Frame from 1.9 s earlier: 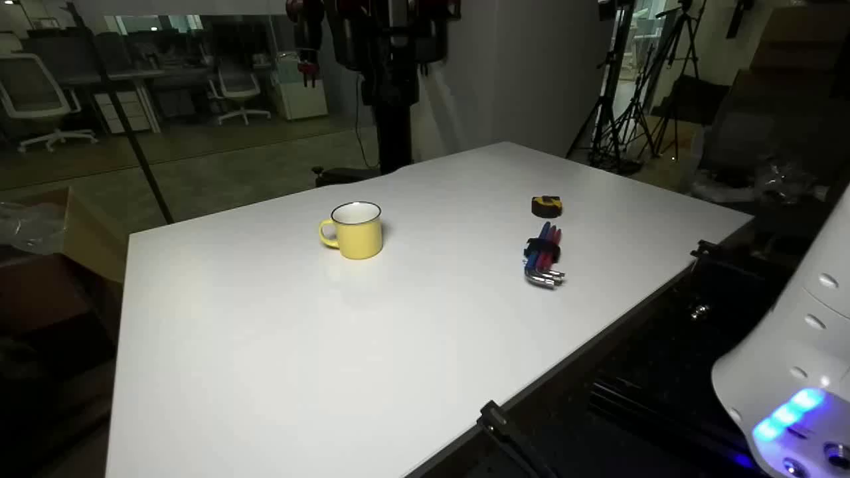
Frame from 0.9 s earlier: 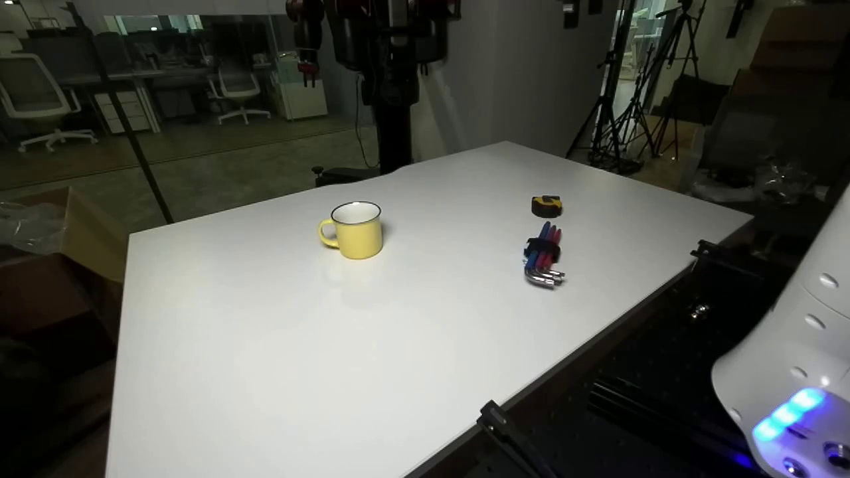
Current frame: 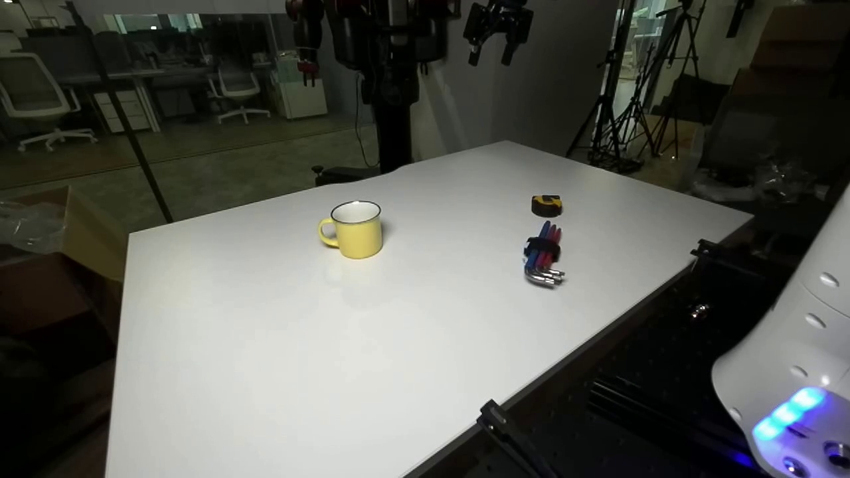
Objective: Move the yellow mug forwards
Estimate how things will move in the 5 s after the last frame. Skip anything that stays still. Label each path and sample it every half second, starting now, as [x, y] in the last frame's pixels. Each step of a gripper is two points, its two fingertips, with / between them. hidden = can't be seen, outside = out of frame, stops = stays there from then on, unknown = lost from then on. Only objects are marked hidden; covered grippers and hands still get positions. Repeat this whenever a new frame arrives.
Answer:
gripper: [504, 64]/[474, 65] [472, 106]/[442, 107] [467, 111]/[438, 111] [461, 114]/[433, 117] [445, 125]/[419, 135] [431, 139]/[406, 149] [398, 168]/[376, 183] [394, 174]/[374, 190] [385, 185]/[366, 201] [392, 185]/[366, 200] [382, 195]/[353, 209]

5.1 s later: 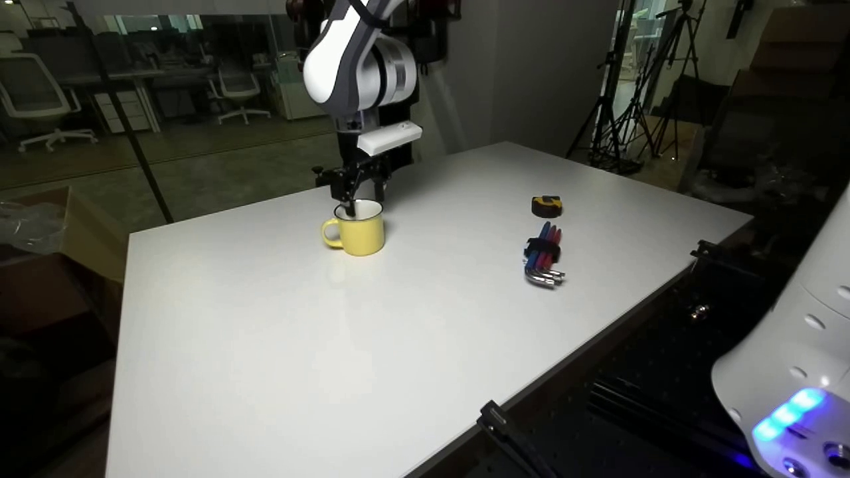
yellow mug: [357, 228] [354, 227] [345, 228] [341, 228] [349, 232] [380, 248] [417, 264] [437, 270] stops
gripper: [379, 199]/[352, 213] [365, 211]/[353, 218] [360, 214]/[357, 216] [361, 215]/[357, 217] [364, 216]/[361, 217] [398, 233]/[394, 235] [450, 254]/[447, 256] [466, 256]/[457, 262] [484, 253]/[457, 268] [473, 218]/[438, 235] [458, 184]/[420, 197]

